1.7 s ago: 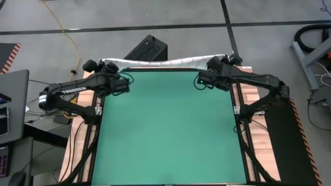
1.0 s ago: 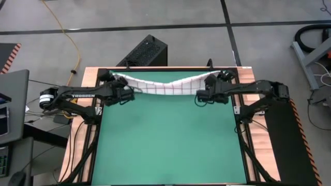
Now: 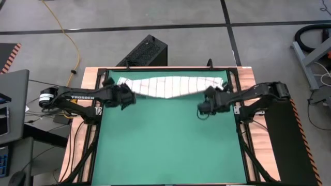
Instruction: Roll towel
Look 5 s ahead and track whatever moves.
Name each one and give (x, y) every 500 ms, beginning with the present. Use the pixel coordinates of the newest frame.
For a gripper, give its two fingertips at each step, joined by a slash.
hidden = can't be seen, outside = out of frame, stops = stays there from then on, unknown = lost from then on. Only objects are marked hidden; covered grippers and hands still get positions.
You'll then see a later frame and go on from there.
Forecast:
white towel with red checks: (170, 86) (172, 105) (174, 124) (176, 137) (177, 138) (177, 139) (177, 139) (177, 139) (177, 137) (175, 132) (174, 130)
robot's left gripper: (121, 88)/(121, 88) (121, 125)/(121, 125) (117, 143)/(117, 143) (122, 154)/(122, 155) (135, 147)/(135, 151) (138, 124)/(138, 125) (134, 123)/(134, 123) (136, 126)/(136, 126) (130, 123)/(130, 123) (125, 120)/(125, 120) (128, 130)/(128, 130)
robot's right gripper: (216, 88)/(216, 88) (223, 120)/(223, 120) (232, 140)/(232, 140) (232, 149)/(233, 145) (207, 136)/(211, 130) (202, 131)/(204, 128) (204, 135)/(206, 131) (204, 136)/(206, 132) (204, 136)/(206, 132) (201, 130)/(204, 126) (194, 109)/(196, 106)

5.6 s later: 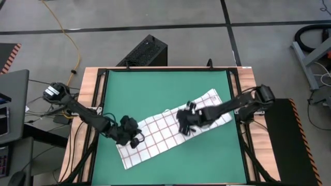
white towel with red checks: (174, 129) (179, 133) (184, 137) (184, 137) (184, 137) (181, 133) (178, 131) stops
robot's left gripper: (143, 131)/(143, 131) (151, 117)/(151, 117) (175, 109)/(175, 109) (194, 108)/(194, 108) (197, 108)/(197, 108) (191, 105)/(191, 105) (182, 100)/(182, 100) (173, 93)/(173, 93) (160, 83)/(160, 83) (138, 75)/(138, 75) (133, 78)/(133, 78)
robot's right gripper: (177, 119)/(179, 115) (188, 140)/(189, 137) (199, 144)/(200, 141) (200, 147)/(201, 143) (201, 149)/(202, 145) (201, 148)/(202, 144) (203, 130)/(205, 127) (208, 112)/(211, 110) (207, 93)/(208, 93) (200, 82)/(200, 82) (196, 84)/(196, 84)

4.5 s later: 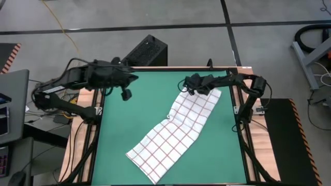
white towel with red checks: (176, 131) (176, 131) (176, 131) (173, 130) (170, 129) stops
robot's left gripper: (138, 75)/(138, 75) (133, 78)/(133, 78) (133, 78)/(133, 78) (133, 78)/(133, 78) (135, 83)/(135, 83) (140, 118)/(140, 118) (150, 129)/(150, 129) (155, 140)/(155, 140) (157, 138)/(157, 138) (160, 137)/(160, 137) (159, 139)/(159, 139)
robot's right gripper: (200, 82)/(200, 82) (196, 84)/(196, 84) (194, 82)/(194, 82) (186, 82)/(186, 82) (163, 78)/(163, 78) (180, 131)/(180, 131) (179, 161)/(176, 155) (173, 162)/(170, 157) (176, 174)/(170, 168) (173, 174)/(167, 169) (166, 164)/(165, 163)

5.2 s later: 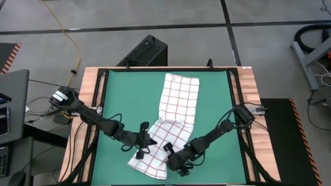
white towel with red checks: (170, 128) (174, 127) (175, 120) (177, 120) (178, 124) (178, 127) (178, 127) (178, 125) (178, 121) (177, 117) (176, 116)
robot's left gripper: (158, 144)/(158, 144) (154, 154)/(154, 154) (155, 150)/(155, 150) (150, 155)/(150, 155) (149, 156)/(149, 156) (149, 155)/(149, 155) (149, 155)/(149, 155) (149, 156)/(149, 156) (149, 157)/(149, 157) (151, 141)/(151, 141) (151, 145)/(153, 149)
robot's right gripper: (166, 165)/(166, 164) (164, 154)/(164, 153) (154, 133)/(154, 133) (172, 149)/(172, 148) (191, 165)/(191, 162) (187, 185)/(185, 176) (182, 185)/(180, 179) (179, 181)/(179, 181) (170, 159)/(170, 159) (160, 134)/(160, 134) (161, 129)/(161, 129)

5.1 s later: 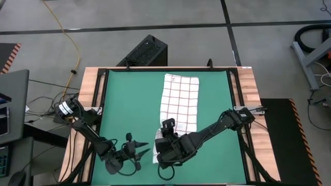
robot's left gripper: (149, 143)/(151, 148) (150, 144)/(152, 150) (157, 155)/(158, 158) (161, 158)/(162, 160) (165, 156)/(165, 157) (167, 154)/(167, 154) (164, 156)/(164, 156) (165, 152)/(166, 156) (161, 152)/(164, 158) (162, 146)/(165, 152) (166, 155)/(166, 156)

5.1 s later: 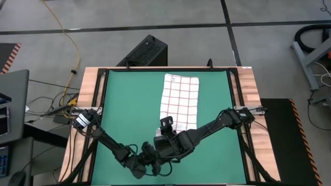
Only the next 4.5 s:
robot's left gripper: (165, 156)/(165, 156) (161, 158)/(161, 158) (152, 149)/(152, 149) (150, 147)/(150, 148) (149, 145)/(151, 148) (145, 144)/(146, 148) (148, 146)/(148, 150) (150, 144)/(152, 151) (153, 143)/(154, 149) (155, 146)/(155, 147)

